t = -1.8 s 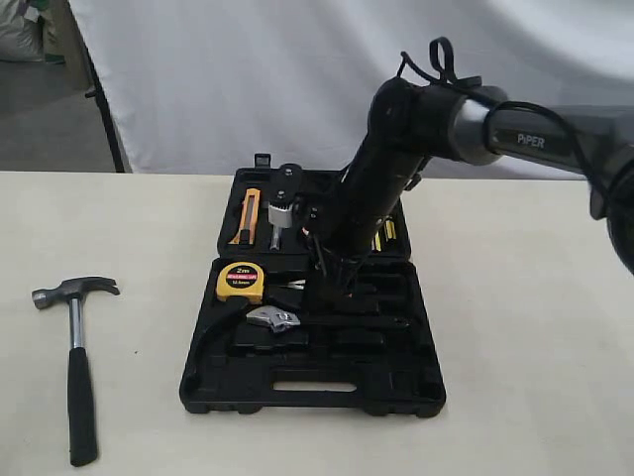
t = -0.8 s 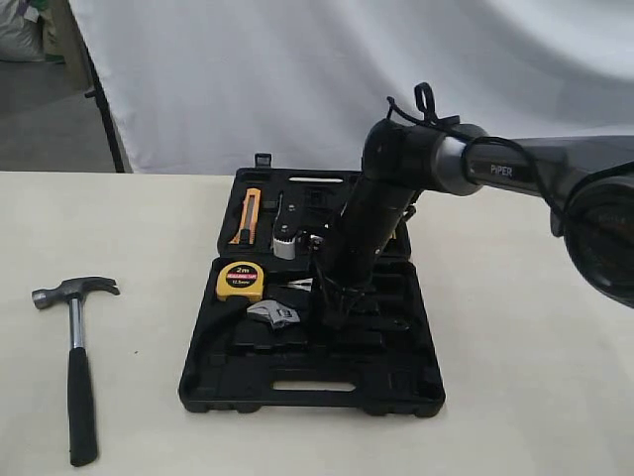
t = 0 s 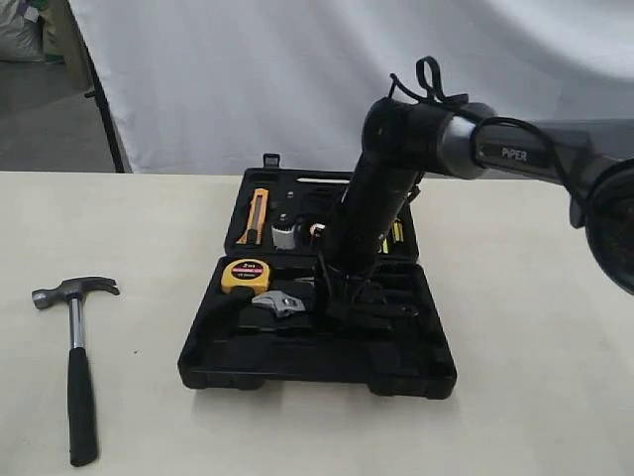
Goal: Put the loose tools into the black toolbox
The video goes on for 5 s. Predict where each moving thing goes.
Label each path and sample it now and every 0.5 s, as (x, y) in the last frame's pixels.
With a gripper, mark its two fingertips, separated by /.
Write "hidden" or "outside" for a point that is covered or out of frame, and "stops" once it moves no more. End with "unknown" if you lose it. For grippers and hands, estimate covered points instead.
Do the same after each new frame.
claw hammer with black handle: (78, 365) (78, 365) (78, 365) (78, 365) (78, 365) (78, 365) (78, 365) (78, 365) (78, 365) (77, 368) (66, 392)
adjustable wrench: (331, 307) (333, 325) (332, 326) (331, 326) (331, 326) (331, 326) (331, 326) (331, 326) (331, 326) hidden hidden
black toolbox: (320, 287) (321, 299) stops
robot's right gripper: (322, 320)/(324, 304) (327, 340)/(328, 322) (324, 347)/(328, 305) (296, 298)/(307, 252) (272, 318)/(272, 318) (257, 299)/(257, 299) (116, 330)/(160, 294) (40, 371)/(94, 322) (28, 378)/(82, 330) (23, 412)/(72, 362) (43, 428)/(88, 376)

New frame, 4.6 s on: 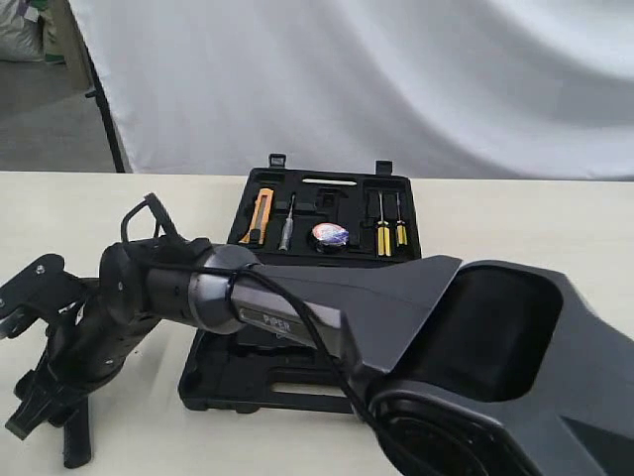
claw hammer with black handle: (76, 369) (64, 398) (51, 428) (48, 455) (154, 474) (173, 474) (170, 473) (162, 473) (150, 473) (172, 455) (244, 408)
robot's right gripper: (29, 418)/(76, 367) (45, 434)/(89, 380) (55, 460)/(77, 430) outside outside outside outside outside/(186, 409) outside/(137, 421) outside/(145, 444) (137, 474)/(153, 454)

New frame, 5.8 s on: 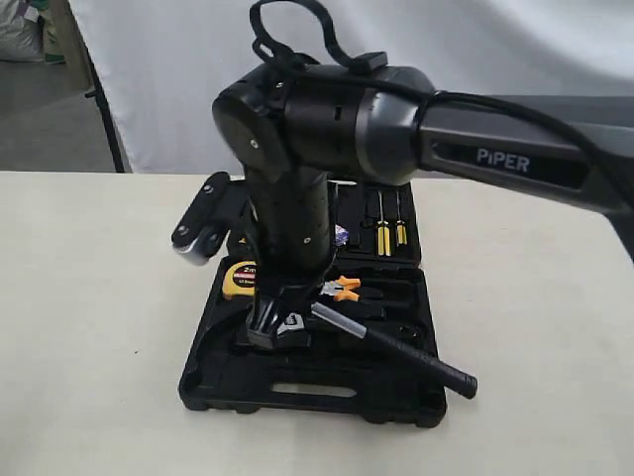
claw hammer with black handle: (359, 332) (342, 336) (302, 347) (307, 346) stops
robot's right gripper: (297, 307)/(304, 290) (276, 338)/(278, 322) (235, 345)/(237, 329) (239, 351)/(241, 335) (241, 350)/(242, 335) (240, 361)/(243, 328) (231, 324)/(239, 282) (265, 325)/(270, 297) (299, 356)/(299, 356) (300, 358)/(300, 358) (271, 334)/(271, 334)

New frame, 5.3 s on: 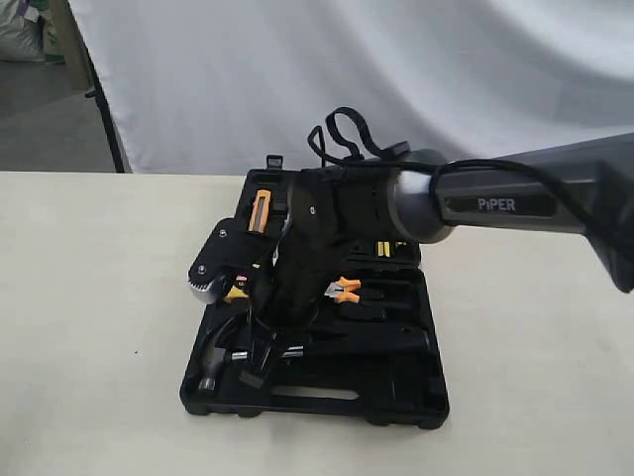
robot's right gripper: (263, 341)/(263, 341) (262, 349)/(262, 349) (255, 352)/(255, 352) (262, 351)/(262, 351) (319, 328)/(319, 328) (353, 366)/(353, 366) (336, 316)/(336, 316) (343, 280)/(343, 280) (424, 320)/(424, 320) (443, 354)/(443, 354) (533, 381)/(533, 381)

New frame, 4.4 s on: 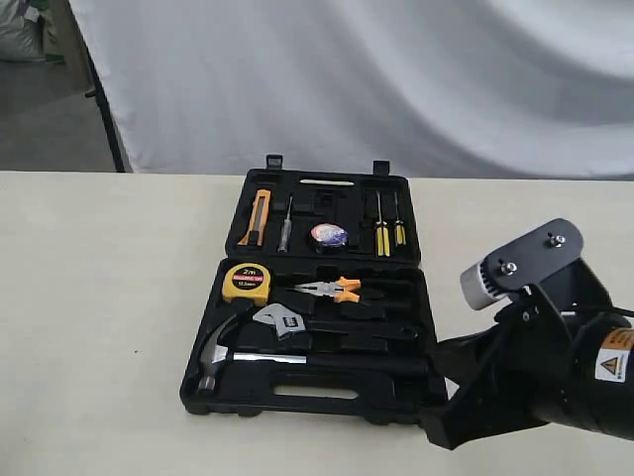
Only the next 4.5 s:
robot's right gripper: (441, 351)/(441, 351) (512, 381)/(512, 381) (592, 383)/(592, 383) (609, 384)/(609, 384) outside outside stops

